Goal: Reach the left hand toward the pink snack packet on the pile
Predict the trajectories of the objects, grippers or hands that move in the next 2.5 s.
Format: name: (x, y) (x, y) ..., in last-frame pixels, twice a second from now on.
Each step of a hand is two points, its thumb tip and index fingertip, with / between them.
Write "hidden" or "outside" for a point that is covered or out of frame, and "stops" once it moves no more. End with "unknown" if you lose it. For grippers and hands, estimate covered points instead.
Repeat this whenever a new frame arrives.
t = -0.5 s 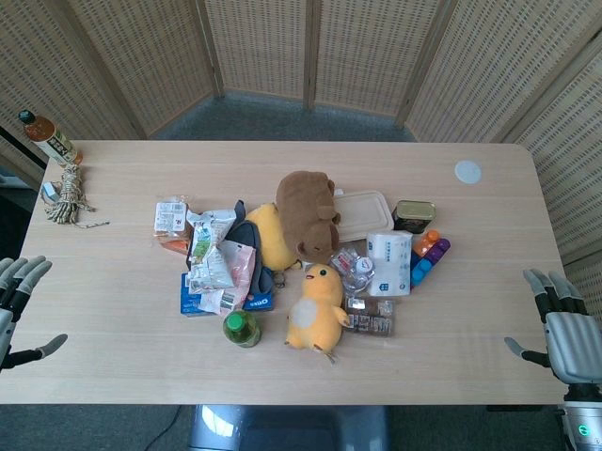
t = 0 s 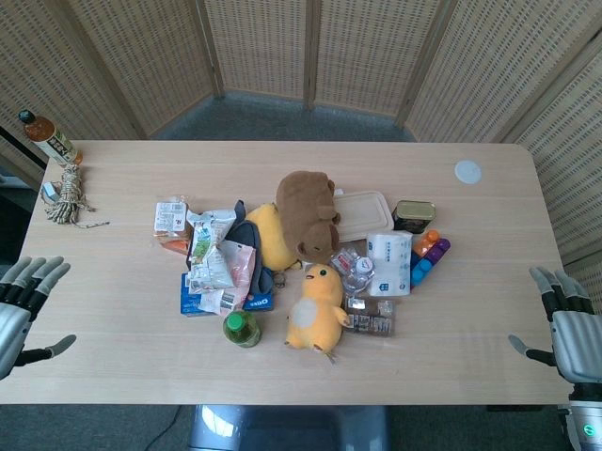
silver-white snack bag: (211, 250) (211, 250) (211, 250) (211, 250) (214, 251) (200, 261)
left robot hand: (74, 337)/(69, 266) (110, 292)/(150, 241) (162, 265)/(197, 245) (191, 263)/(220, 238) (214, 269)/(242, 246) (211, 271)/(227, 256)
right robot hand: (510, 336)/(531, 269) (514, 335)/(537, 267) (516, 334)/(542, 266) stops

